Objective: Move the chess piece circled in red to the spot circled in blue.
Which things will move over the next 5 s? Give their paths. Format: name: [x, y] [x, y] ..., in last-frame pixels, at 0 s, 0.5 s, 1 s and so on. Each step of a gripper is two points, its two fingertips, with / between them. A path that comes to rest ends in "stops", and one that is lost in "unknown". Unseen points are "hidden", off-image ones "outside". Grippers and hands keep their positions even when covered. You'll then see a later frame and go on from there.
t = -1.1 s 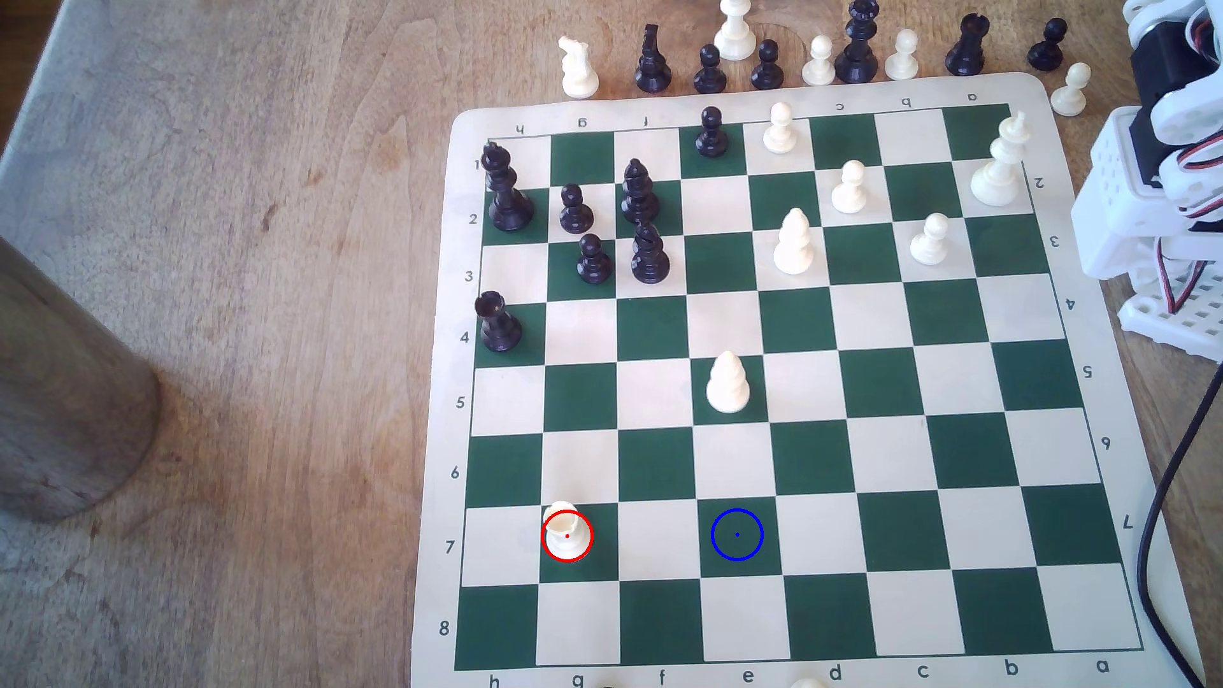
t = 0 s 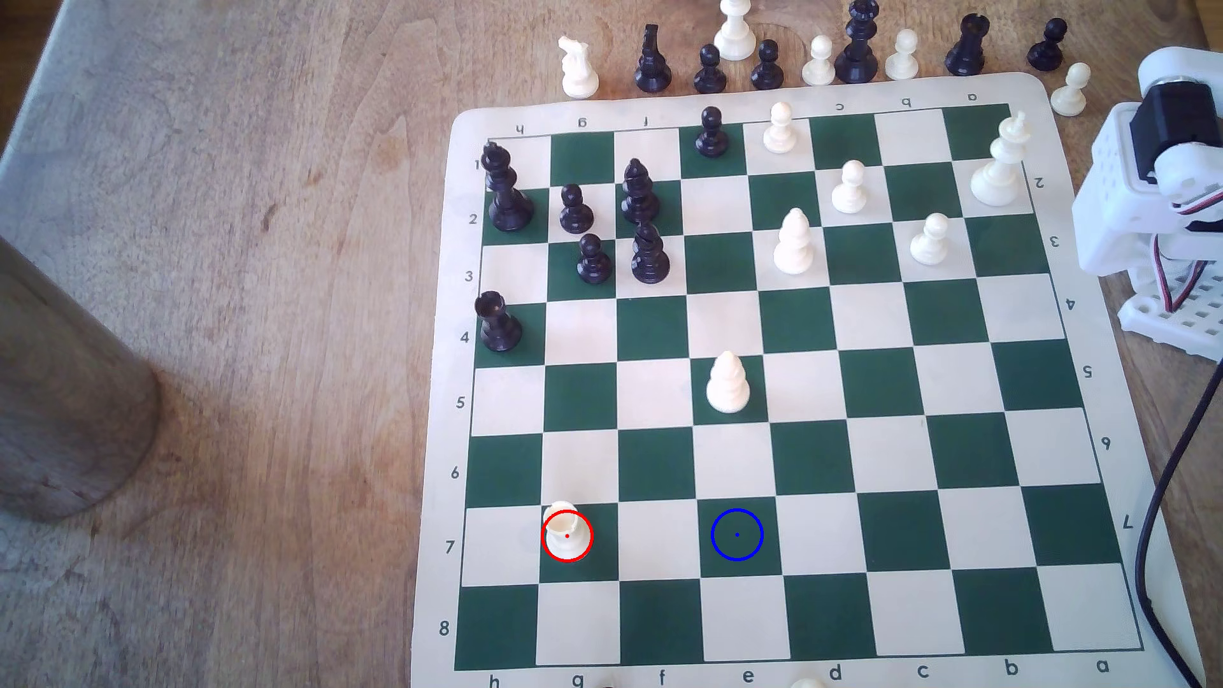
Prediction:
white rook: [564, 529] [564, 529] [564, 529] [564, 529] [564, 529] [564, 529] [564, 529] [563, 525] [562, 519] [593, 502] [663, 492]
gripper: outside [851, 167]/[871, 206] [756, 285]/[776, 324] [629, 391]/[645, 428] [581, 446]/[594, 483] [596, 495]/[612, 537] [575, 516]/[590, 558] [550, 522]/[563, 561] [551, 513]/[555, 526] [589, 475]/[593, 488] [687, 509]/[693, 522]

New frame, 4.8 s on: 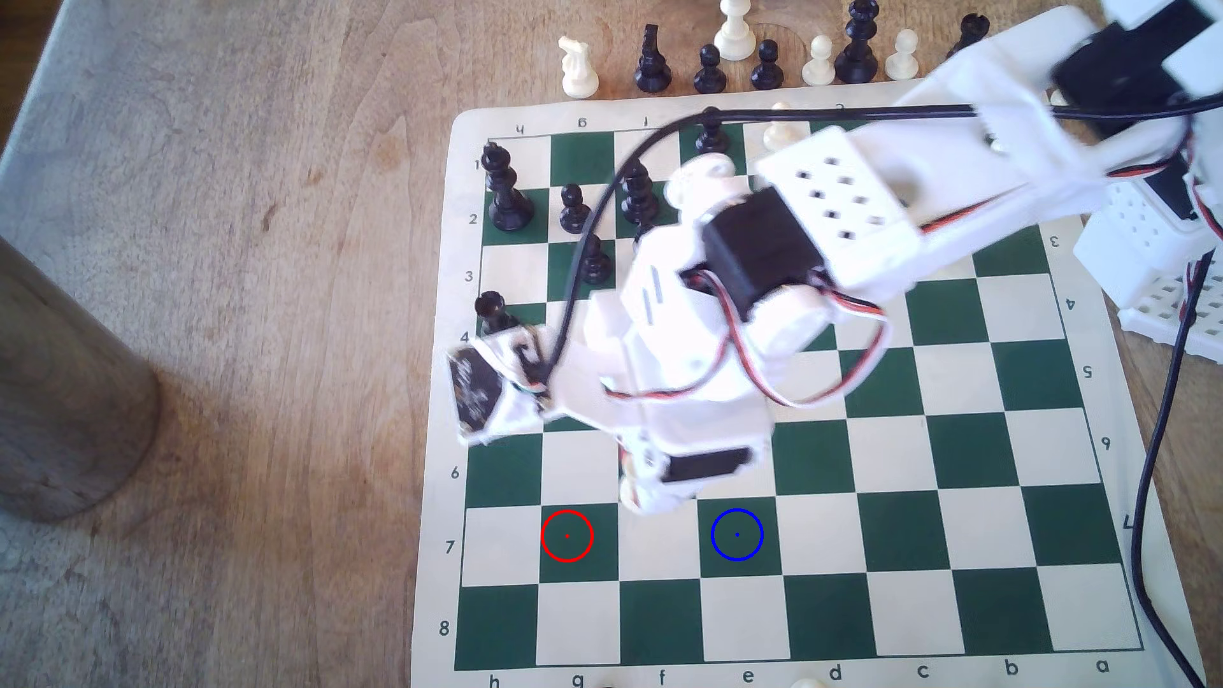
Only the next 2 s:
white rook: [640, 482] [697, 508] [733, 526] stops
gripper: [632, 479]/[637, 492] [710, 498]/[716, 511] [719, 523]/[725, 536] stops

